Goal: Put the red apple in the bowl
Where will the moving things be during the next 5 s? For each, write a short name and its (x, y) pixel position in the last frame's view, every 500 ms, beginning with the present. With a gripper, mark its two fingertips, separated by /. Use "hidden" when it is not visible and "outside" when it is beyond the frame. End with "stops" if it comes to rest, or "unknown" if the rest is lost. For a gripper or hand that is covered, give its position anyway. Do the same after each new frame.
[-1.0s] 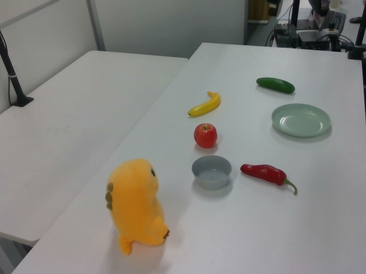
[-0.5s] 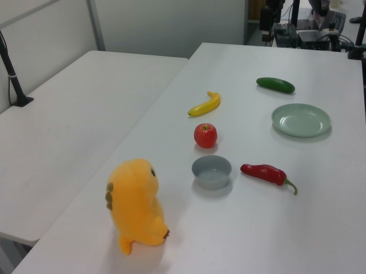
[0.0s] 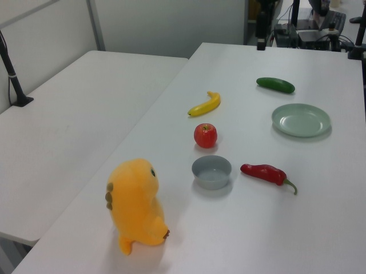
red apple: (205, 136) (205, 136) (205, 136) (205, 136) (205, 136) (205, 136) (205, 136) (205, 136) (205, 127) (217, 95) (238, 79)
gripper: (266, 34)/(260, 49) (236, 41)/(227, 52) (213, 57)/(203, 67) (204, 92)/(194, 103) (206, 111)/(197, 124) (209, 123)/(203, 139) (207, 125)/(201, 141) (207, 127)/(202, 141) (206, 126)/(202, 140) (219, 88)/(213, 101) (242, 63)/(236, 76)

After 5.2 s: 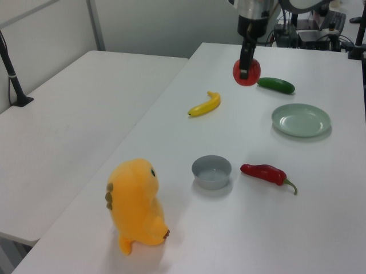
red apple: (246, 72) (247, 88) (235, 111) (223, 134) (216, 151) (215, 158) (216, 163) (214, 167) stops
gripper: (247, 64)/(243, 77) (251, 79)/(247, 92) (236, 101)/(230, 113) (224, 128)/(217, 140) (218, 143)/(211, 156) (216, 151)/(210, 165) (217, 152)/(210, 168) (215, 147)/(207, 164) (223, 112)/(213, 127) (256, 63)/(242, 75) (288, 42)/(270, 50)

